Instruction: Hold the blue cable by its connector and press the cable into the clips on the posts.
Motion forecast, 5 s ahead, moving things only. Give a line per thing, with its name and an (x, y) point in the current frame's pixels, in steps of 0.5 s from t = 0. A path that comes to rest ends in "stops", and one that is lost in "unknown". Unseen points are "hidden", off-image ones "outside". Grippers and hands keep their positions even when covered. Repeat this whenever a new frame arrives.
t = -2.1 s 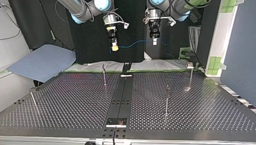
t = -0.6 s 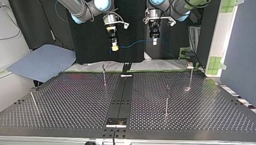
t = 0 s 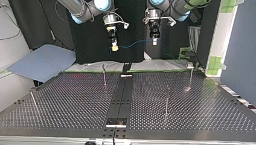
robot's left gripper: (155, 44) (155, 44) (155, 44) (155, 44) (155, 44) (155, 44) (155, 44) (155, 44) (157, 39) (156, 39) (157, 44)

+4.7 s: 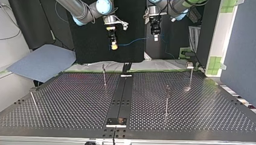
blue cable: (144, 39) (146, 46) (149, 53) (151, 60) (153, 62) (155, 67) (156, 72) (158, 72) (160, 77) (161, 80) (161, 83)
robot's left gripper: (156, 40) (157, 49) (163, 56) (167, 65) (170, 68) (176, 74) (179, 78) (181, 79) (179, 83) (185, 87) (181, 89)
robot's right gripper: (115, 46) (117, 53) (117, 63) (119, 67) (122, 70) (122, 71) (122, 75) (127, 78) (133, 82) (134, 85) (133, 89)

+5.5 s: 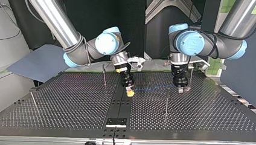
blue cable: (161, 86) (162, 85) (162, 86) (160, 87) (160, 90) stops
robot's left gripper: (181, 92) (178, 90) (179, 93) (180, 98) (180, 103) (182, 105) (186, 104) (190, 98) (184, 94) (180, 86) (175, 82)
robot's right gripper: (131, 91) (134, 90) (133, 91) (131, 92) (127, 95) (126, 98) (124, 100) (124, 99) (124, 99) stops

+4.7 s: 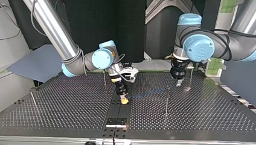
robot's left gripper: (177, 82) (174, 84) (173, 83) (171, 82) (168, 82) (159, 85) (159, 92) (156, 99) (155, 99) (154, 97) (148, 92)
robot's right gripper: (126, 98) (126, 98) (125, 98) (124, 98) (124, 98) (122, 99) (120, 100) (119, 100) (118, 100) (119, 100) (116, 95)

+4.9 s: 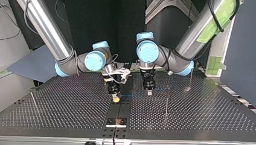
blue cable: (160, 89) (159, 88) (158, 86) (157, 86) (157, 87) (156, 87) (155, 87) (155, 86) (154, 86) (152, 85) (151, 84)
robot's left gripper: (150, 94) (138, 84) (131, 75) (132, 71) (130, 67) (125, 63) (121, 61) (120, 61) (117, 61) (116, 61) (114, 62)
robot's right gripper: (117, 96) (114, 89) (111, 81) (108, 73) (104, 67) (102, 59) (97, 52) (94, 52) (93, 54) (91, 58) (85, 60)

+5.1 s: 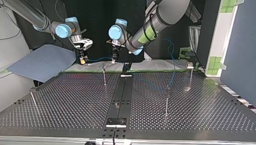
blue cable: (151, 83) (150, 87) (150, 84) (149, 90) (149, 92) (149, 91) (149, 89) (149, 89) (149, 90) (149, 89) (148, 92)
robot's left gripper: (113, 63) (110, 65) (110, 65) (108, 70) (109, 72) (107, 68) (108, 69) (109, 69) (111, 72) (111, 73) (109, 79)
robot's right gripper: (85, 60) (86, 62) (84, 66) (82, 66) (82, 67) (82, 67) (82, 67) (82, 67) (82, 68) (81, 70) (82, 70)

